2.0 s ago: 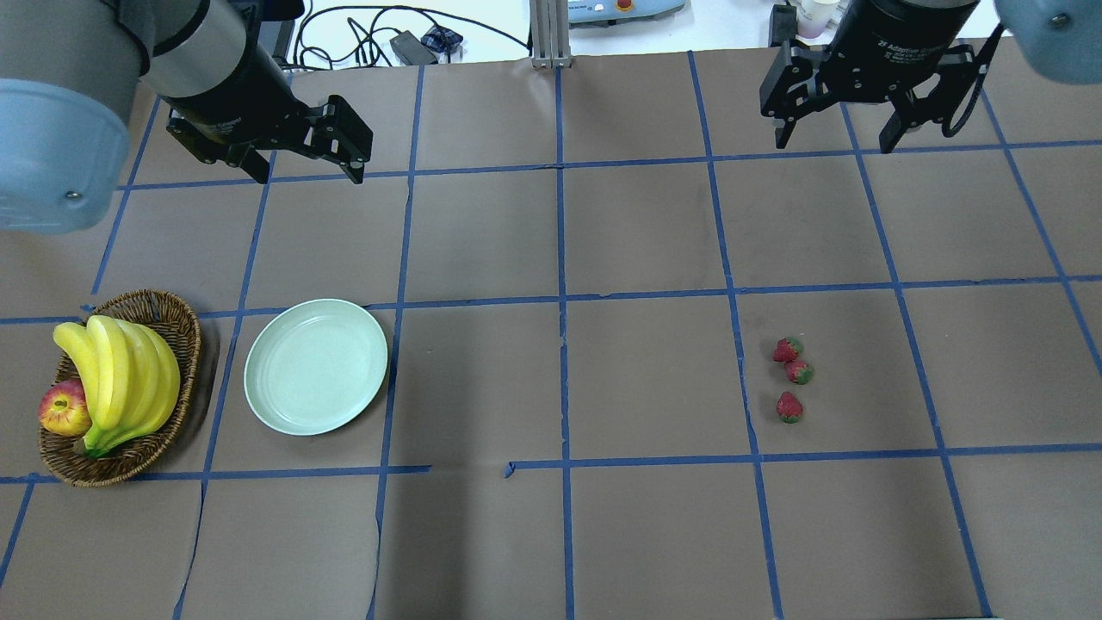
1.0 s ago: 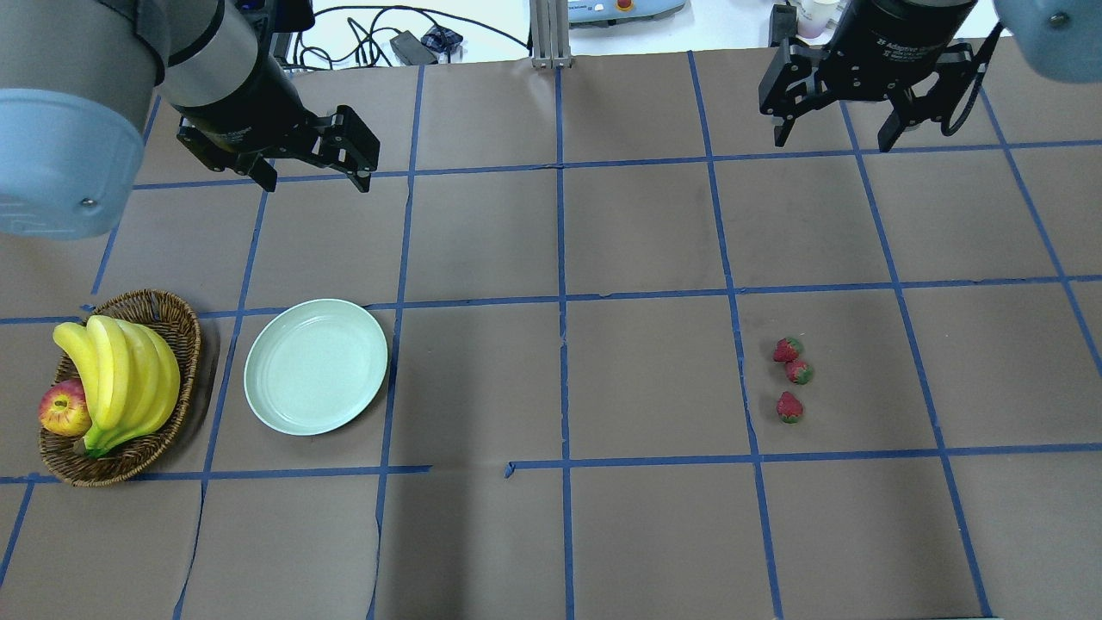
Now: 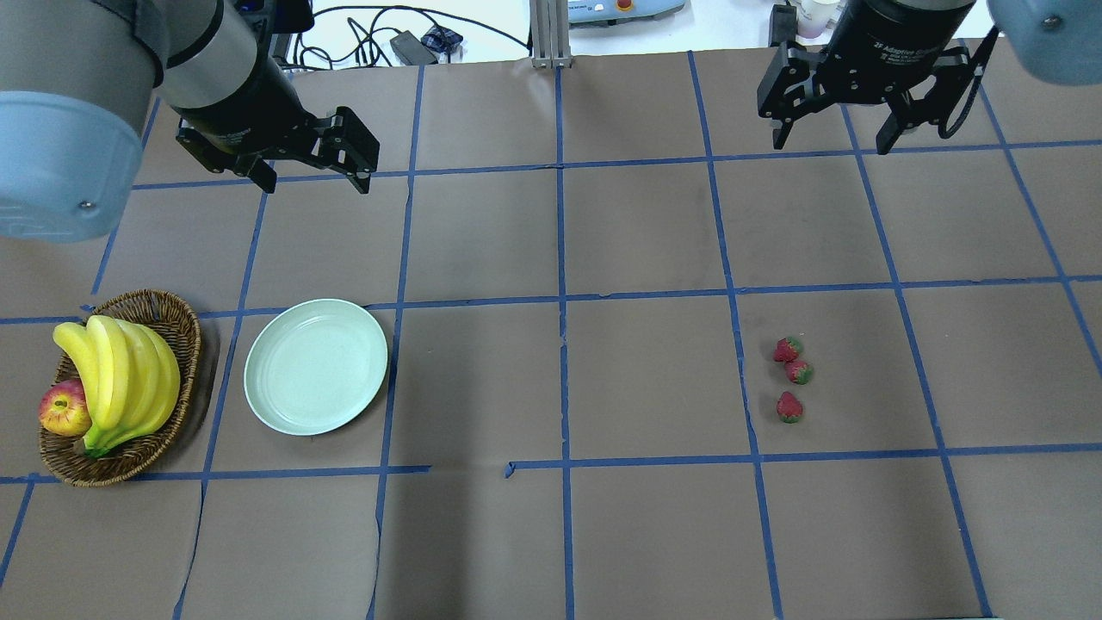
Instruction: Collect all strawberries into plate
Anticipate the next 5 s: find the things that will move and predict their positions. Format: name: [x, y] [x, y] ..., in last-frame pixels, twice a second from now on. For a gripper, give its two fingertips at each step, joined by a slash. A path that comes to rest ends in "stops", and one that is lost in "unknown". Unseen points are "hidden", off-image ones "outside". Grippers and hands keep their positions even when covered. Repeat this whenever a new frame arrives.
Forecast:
red strawberry: [789, 406] [789, 406] [789, 406] [789, 406] [789, 406] [788, 402] [787, 386] [740, 361] [618, 329] [581, 329] [543, 328]
robot's right gripper: [782, 144]/[876, 152] [771, 201]/[859, 208] [752, 294]/[830, 301] [743, 381]/[812, 392] [759, 400]/[826, 417] [768, 406]/[813, 418] [778, 403]/[801, 410] [711, 350]/[734, 353] [602, 326]/[624, 328] [561, 325]/[583, 327] [535, 330]/[556, 332]

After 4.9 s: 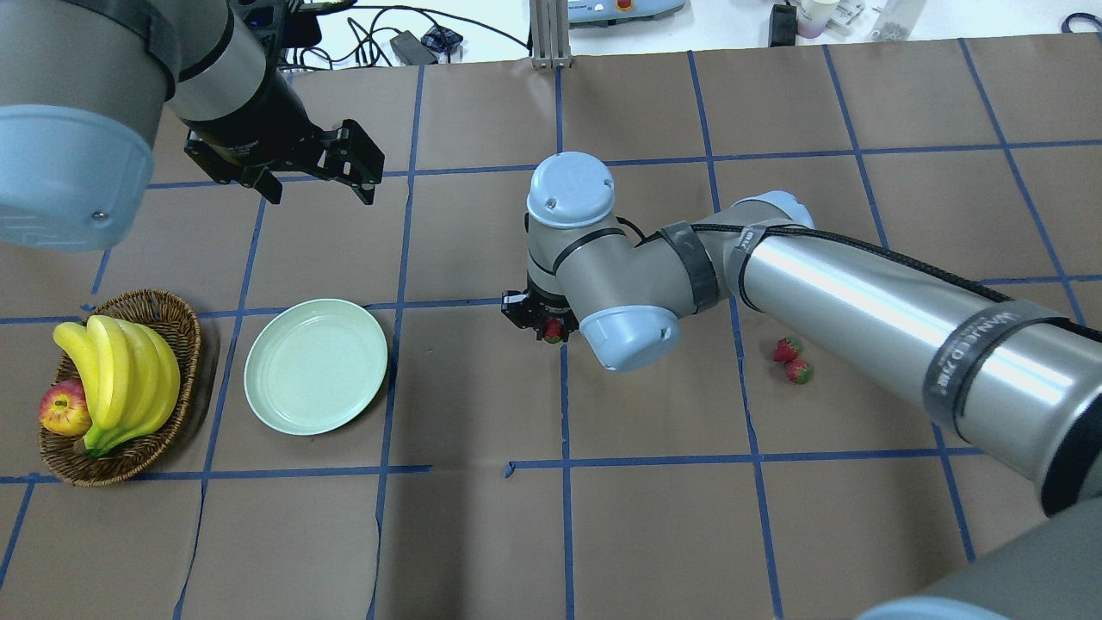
red strawberry: [553, 329] [518, 328] stops
red strawberry: [787, 350] [787, 350] [787, 350] [787, 350] [787, 350] [787, 350] [787, 350] [787, 350] [768, 323] [658, 314] [565, 350]
robot's right gripper: [537, 329]/[558, 331] [522, 329]/[567, 333] [575, 298]/[638, 302] [700, 275]/[766, 271] [759, 313]/[822, 308] [756, 353]/[818, 348] [759, 358]/[810, 354] [769, 358]/[798, 355] [756, 330]/[779, 329] [646, 315]/[670, 317] [555, 347]/[578, 351]

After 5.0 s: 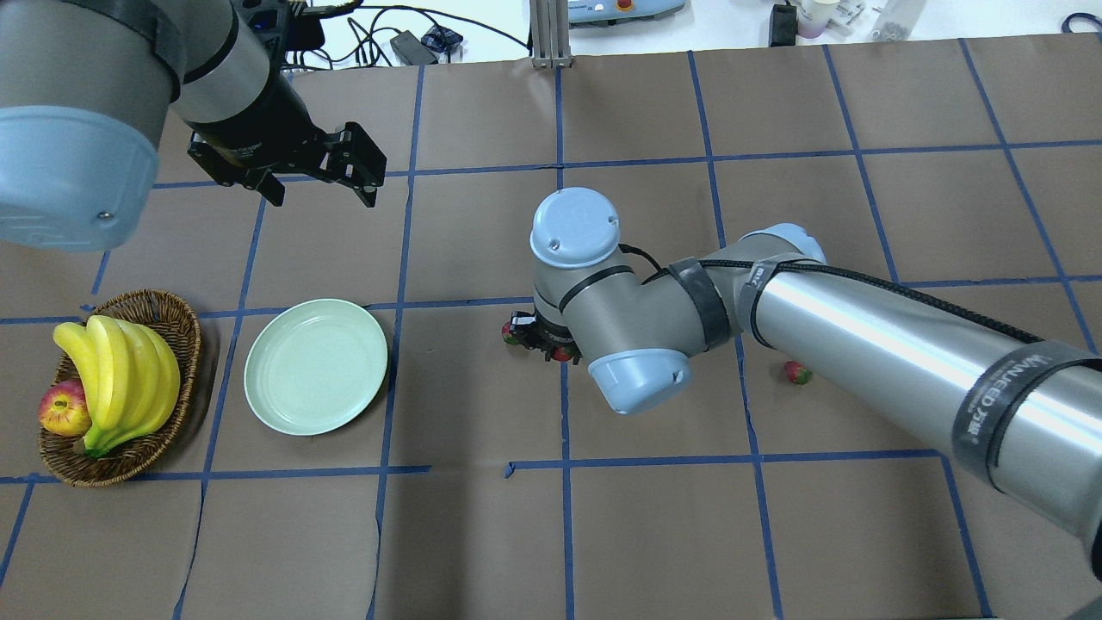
red strawberry: [561, 351] [551, 364] [540, 376] [529, 388] stops
red strawberry: [799, 370] [799, 370] [799, 370] [799, 370] [799, 370] [799, 370] [797, 369] [794, 367] [729, 340] [620, 319] [556, 325]
robot's right gripper: [553, 348]/[576, 352] [522, 377]/[545, 380] [514, 368]/[572, 377] [598, 332]/[662, 334] [707, 334]/[773, 325] [773, 369]/[835, 356] [770, 381]/[825, 371] [775, 372]/[800, 368] [730, 326]/[752, 326] [615, 304]/[636, 307] [518, 321]/[539, 325]

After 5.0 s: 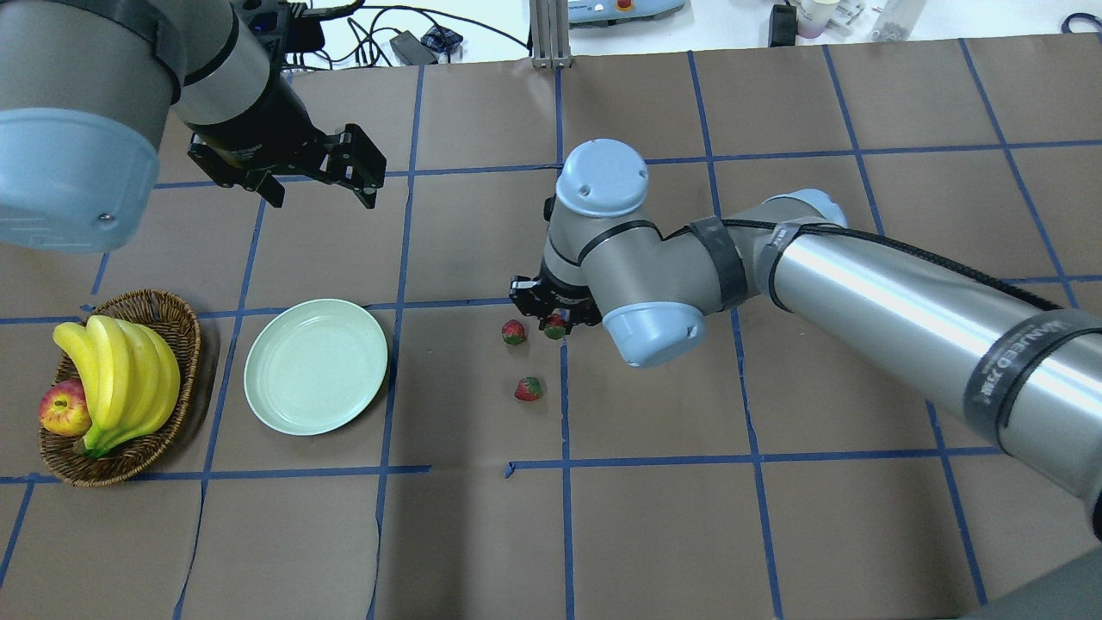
red strawberry: [554, 325] [479, 369] [470, 379] stops
robot's left gripper: [285, 201]/[369, 200] [288, 201]/[372, 201] [292, 203]/[377, 204] [293, 203]/[378, 205] [308, 229]/[390, 233] [339, 271]/[418, 276] [368, 315]/[440, 318] [396, 341]/[459, 341] [425, 351]/[482, 352] [447, 370]/[498, 371] [457, 386]/[491, 386]
robot's right gripper: [515, 321]/[536, 326] [468, 357]/[489, 361] [453, 360]/[500, 368] [497, 318]/[561, 325] [621, 247]/[697, 258] [735, 170]/[826, 182] [760, 153]/[856, 169] stops

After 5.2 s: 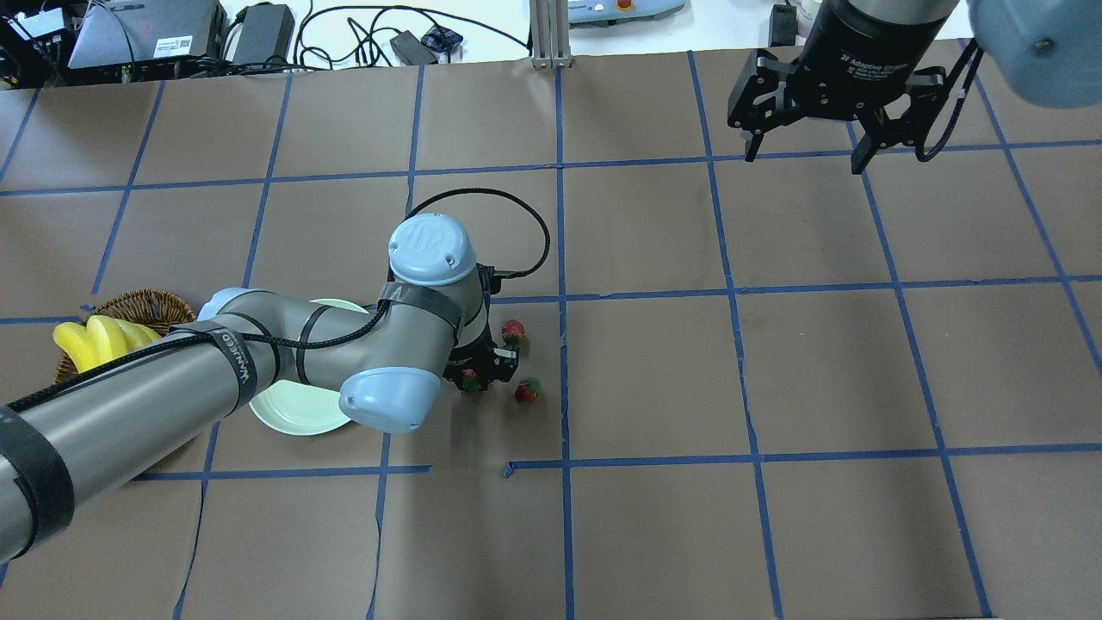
red strawberry: [513, 332] [513, 332] [513, 332] [513, 332] [513, 332] [513, 332] [513, 332] [513, 332] [510, 325] [448, 328] [367, 358]
red strawberry: [470, 379] [438, 354] [364, 352] [332, 370] [343, 386] [343, 392] stops
robot's left gripper: [461, 383]/[487, 383] [435, 358]/[457, 359] [347, 355]/[370, 357] [325, 373]/[351, 376] [337, 333]/[399, 336] [416, 316]/[477, 309] [470, 319]/[524, 310] [490, 331]/[532, 325] [500, 326]/[521, 324] [447, 324]/[469, 324] [362, 357]/[383, 360]

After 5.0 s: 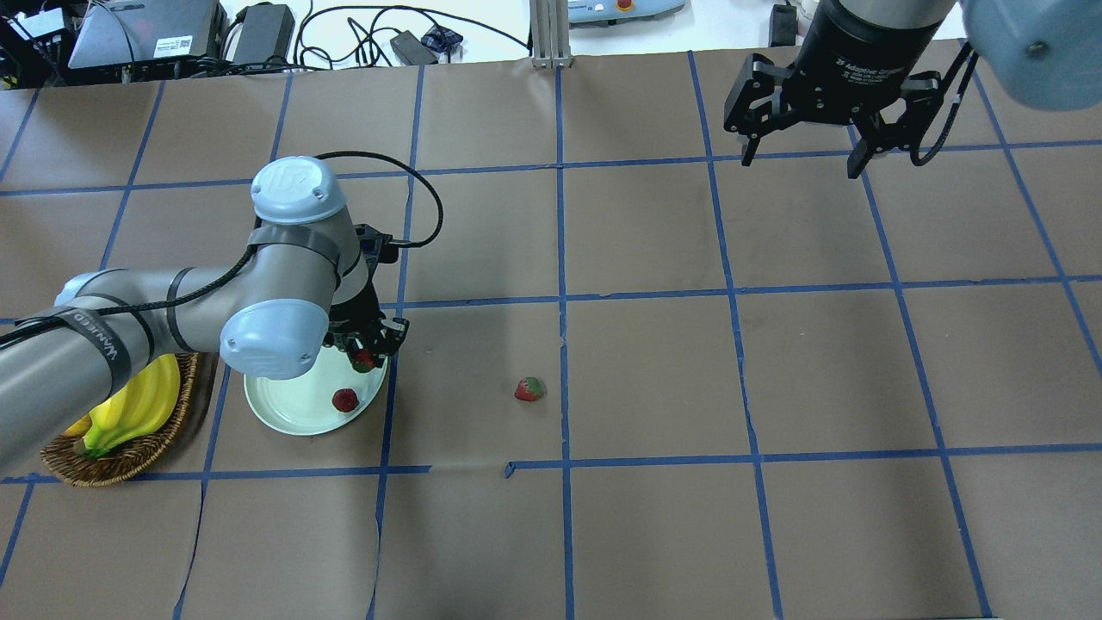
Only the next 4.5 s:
red strawberry: [363, 360] [320, 375] [320, 412] stops
red strawberry: [529, 389] [529, 389] [529, 389] [529, 389] [529, 389] [528, 389] [526, 389] [525, 385] [494, 367] [393, 353]
robot's left gripper: [359, 358]/[380, 361] [315, 369]/[338, 373] [312, 345]/[370, 355] [392, 339]/[456, 343] [471, 367]/[534, 359] [495, 384]/[551, 375] [505, 391]/[544, 385] [512, 386]/[536, 382] [474, 360]/[498, 357] [385, 353]/[410, 352]

